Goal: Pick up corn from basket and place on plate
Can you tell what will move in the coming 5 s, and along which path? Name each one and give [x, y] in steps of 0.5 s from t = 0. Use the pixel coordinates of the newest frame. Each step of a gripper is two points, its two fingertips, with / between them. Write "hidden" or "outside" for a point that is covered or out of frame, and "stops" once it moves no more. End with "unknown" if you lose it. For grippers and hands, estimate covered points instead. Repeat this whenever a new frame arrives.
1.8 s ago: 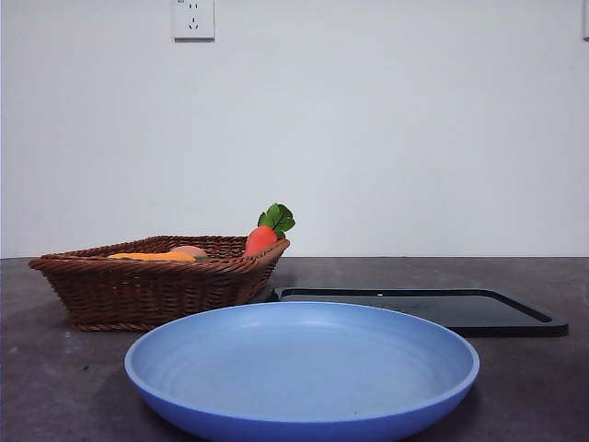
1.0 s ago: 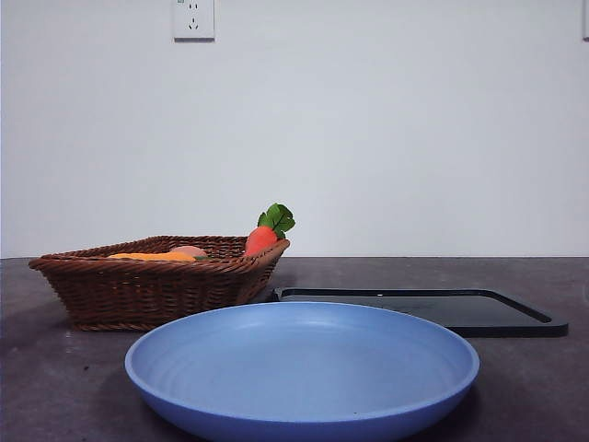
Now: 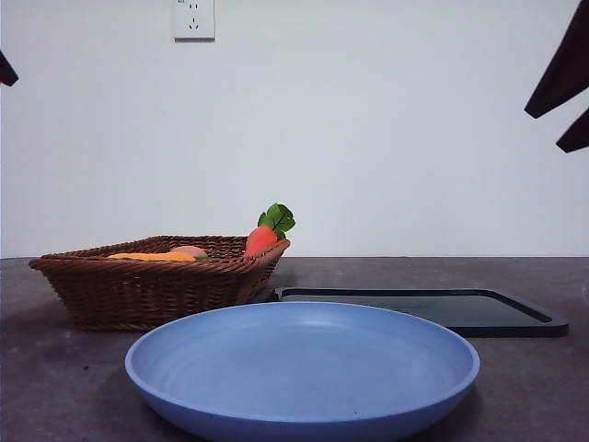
blue plate: [302, 372] [302, 372] [302, 372] [316, 379] [369, 276] [416, 188] [432, 167] [434, 168] [421, 266] [387, 269] [388, 273]
orange corn cob: [153, 271] [153, 271] [153, 271] [153, 271] [153, 271] [153, 271] [153, 271] [150, 266] [194, 150] [321, 195] [342, 228]
left gripper: [15, 82]/[0, 112] [18, 79]/[0, 110] [18, 79]/[0, 110] [24, 79]/[0, 110] [83, 97]/[41, 128] [157, 178]/[111, 188] [181, 254]/[133, 251] [173, 273]/[134, 265] [224, 154]/[179, 147] [355, 193]/[302, 196] [374, 202]/[321, 213]
right gripper: [529, 114]/[561, 148] [468, 211]/[511, 247] [432, 308]/[477, 325] [428, 351]/[456, 354] [469, 257]/[488, 258] [513, 176]/[531, 182] [529, 157]/[546, 166] [531, 160]/[547, 168] [517, 251]/[532, 258] [485, 268]/[498, 274] [487, 270]/[500, 275]

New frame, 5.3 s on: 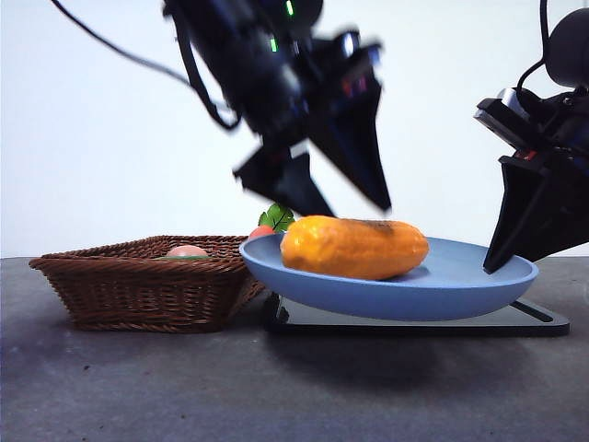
blue plate: [389, 275] [409, 260] [387, 275] [395, 292] stops
orange corn cob: [354, 248] [384, 237] [366, 258] [369, 274] [371, 277] stops
left gripper: [387, 208]/[333, 224] [364, 1]/[320, 49] [348, 0]/[306, 30] [348, 0]/[305, 30] [348, 0]/[304, 31] [338, 0]/[296, 35] [305, 15]/[296, 25] [306, 14]/[297, 24] outside outside outside
right gripper: [488, 271]/[501, 275] [502, 257]/[514, 263] [466, 272]/[477, 276] [466, 280]/[493, 289] [502, 213]/[535, 224] [492, 65]/[525, 89] [475, 140]/[487, 148] [467, 134]/[479, 142] stops

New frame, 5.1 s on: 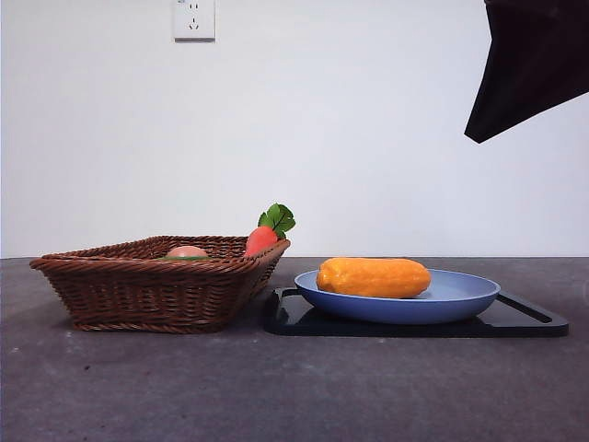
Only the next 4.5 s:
right gripper: [467, 134]/[479, 142] [467, 134]/[479, 142] [479, 114]/[490, 122] [514, 55]/[525, 63] outside outside outside outside outside outside

